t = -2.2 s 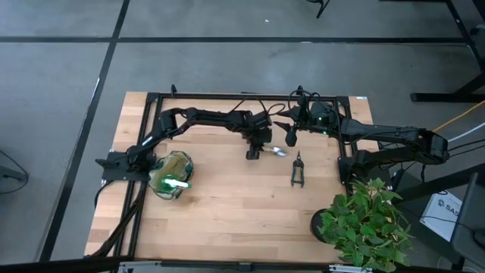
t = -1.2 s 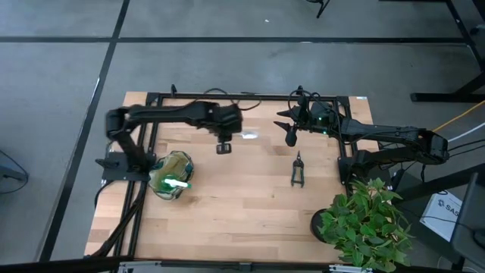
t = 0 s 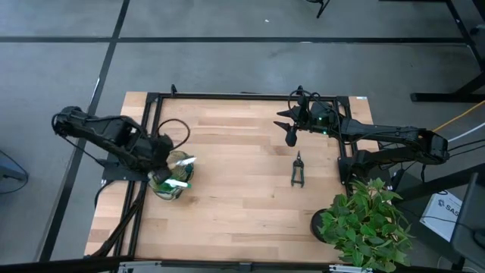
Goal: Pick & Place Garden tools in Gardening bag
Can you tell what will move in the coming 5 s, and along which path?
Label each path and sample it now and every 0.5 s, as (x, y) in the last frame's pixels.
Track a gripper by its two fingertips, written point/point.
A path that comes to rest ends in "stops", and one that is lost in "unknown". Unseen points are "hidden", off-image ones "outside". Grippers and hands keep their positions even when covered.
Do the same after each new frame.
small trowel with wooden handle: (173, 165) (156, 176) (151, 180) (152, 177) (152, 177) (153, 177) (156, 177) (158, 180) (162, 178) (167, 174) (169, 172)
robot's left gripper: (166, 168)/(167, 171) (146, 183)/(149, 185) (141, 184)/(144, 186) (146, 180)/(149, 182) (147, 180)/(150, 182) (145, 183)/(148, 184) (147, 184)/(150, 185) (152, 190)/(156, 191) (156, 185)/(159, 186) (161, 177)/(166, 180) (167, 165)/(173, 170)

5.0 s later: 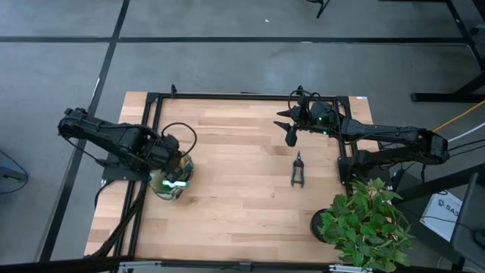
robot's left gripper: (167, 165)/(173, 170) (174, 151)/(179, 157) (202, 142)/(203, 151) (201, 147)/(200, 155) (202, 152)/(201, 160) stops
robot's right gripper: (274, 122)/(277, 114) (274, 122)/(277, 114) (274, 122)/(277, 114) (274, 122)/(277, 114) (274, 121)/(277, 114) (272, 128)/(274, 123) (282, 147)/(285, 145) (294, 157)/(298, 154) (303, 162)/(309, 159) (302, 172)/(308, 168) (300, 173)/(305, 169)

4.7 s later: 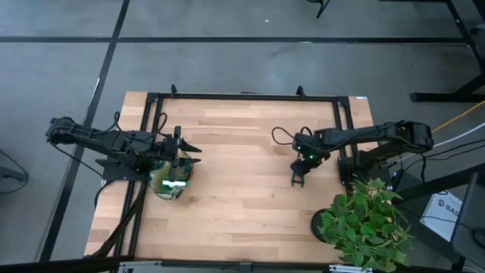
green and black pruning shears: (298, 171) (298, 171) (299, 171) (298, 170) (286, 169) (273, 169) (266, 168) (259, 166) (252, 160) (247, 151) (242, 144)
robot's right gripper: (301, 173)/(307, 170) (299, 174)/(304, 169) (299, 170)/(302, 166) (299, 168)/(300, 167) (286, 167)/(287, 166) (273, 167)/(274, 166) (266, 166)/(266, 165) (259, 164)/(259, 163) (250, 158)/(250, 157) (246, 147)/(246, 145) (241, 138)/(241, 136)

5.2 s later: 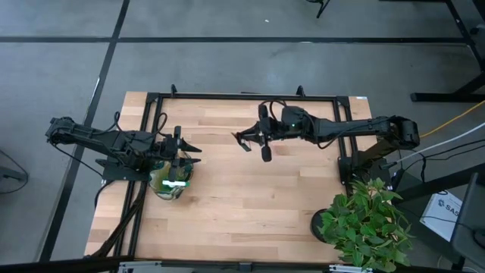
green and black pruning shears: (241, 141) (236, 142) (224, 143) (217, 138) (216, 135) (213, 133) (208, 132) (204, 131) (194, 140) (187, 151) (182, 157)
robot's left gripper: (202, 152)/(201, 160) (202, 152)/(201, 160) (202, 150)/(202, 158) (205, 140)/(206, 149) (214, 134)/(217, 147) (222, 133)/(225, 144) (223, 138)/(223, 140) (212, 136)/(213, 137) (199, 148)/(200, 149) (189, 166)/(189, 167) (179, 174)/(179, 174)
robot's right gripper: (240, 136)/(240, 135) (236, 135)/(236, 133) (220, 140)/(220, 139) (215, 131)/(215, 129) (214, 127)/(214, 125) (214, 126)/(214, 125) (214, 128)/(214, 126) (217, 135)/(217, 126) (224, 141)/(224, 132) (228, 144)/(229, 135) (229, 145)/(229, 136)

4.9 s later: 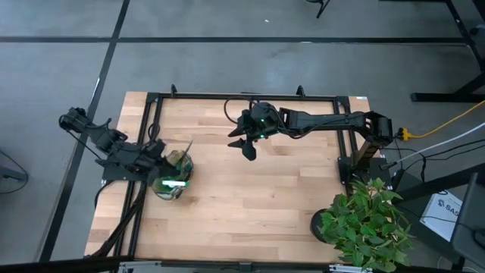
green and black pruning shears: (183, 157) (180, 161) (181, 166) (180, 166) (178, 168) stops
robot's left gripper: (181, 173)/(181, 173) (174, 176)/(174, 176) (172, 174)/(173, 177) (174, 164)/(176, 171) (172, 163)/(174, 169) (179, 156)/(180, 163) (184, 164)/(180, 174) (186, 147)/(185, 157) (187, 141)/(186, 150) (186, 132)/(187, 141) (186, 133)/(187, 142)
robot's right gripper: (229, 145)/(229, 136) (229, 145)/(230, 136) (229, 145)/(230, 136) (232, 145)/(232, 136) (234, 143)/(235, 134) (238, 145)/(238, 137) (243, 157)/(241, 148) (260, 151)/(259, 142) (283, 158)/(283, 148) (288, 153)/(289, 143) (288, 153)/(289, 143)

